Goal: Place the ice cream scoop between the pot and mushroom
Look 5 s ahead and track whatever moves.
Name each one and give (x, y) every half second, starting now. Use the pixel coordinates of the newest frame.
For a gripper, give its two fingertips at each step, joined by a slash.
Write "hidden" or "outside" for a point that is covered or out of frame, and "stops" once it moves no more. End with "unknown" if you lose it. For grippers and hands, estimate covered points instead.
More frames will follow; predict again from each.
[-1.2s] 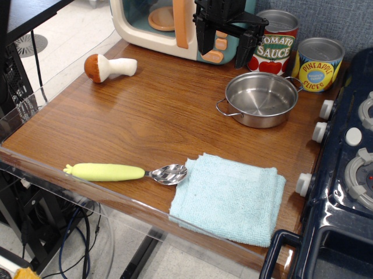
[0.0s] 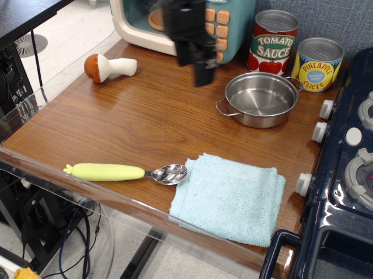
metal scoop with light green handle: (125, 173) (125, 173) (125, 173) (125, 173) (128, 162) (133, 149) (137, 135) (149, 109) (162, 86) (162, 86) (161, 90)
black robot gripper: (184, 65)/(204, 85) (156, 91)/(161, 115) (140, 128)/(140, 155) (131, 160)/(129, 179) (134, 155)/(133, 171) (139, 143)/(141, 157) (144, 130)/(148, 144) (158, 103)/(163, 116) (172, 79)/(178, 91) (170, 80)/(176, 91) (168, 84)/(175, 95)

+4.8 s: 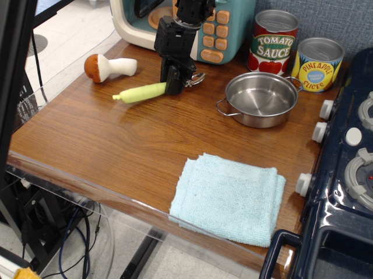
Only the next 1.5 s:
black robot gripper: (167, 83)/(173, 94) (169, 84)/(179, 96) (168, 82)/(183, 102) (171, 45)/(188, 67)

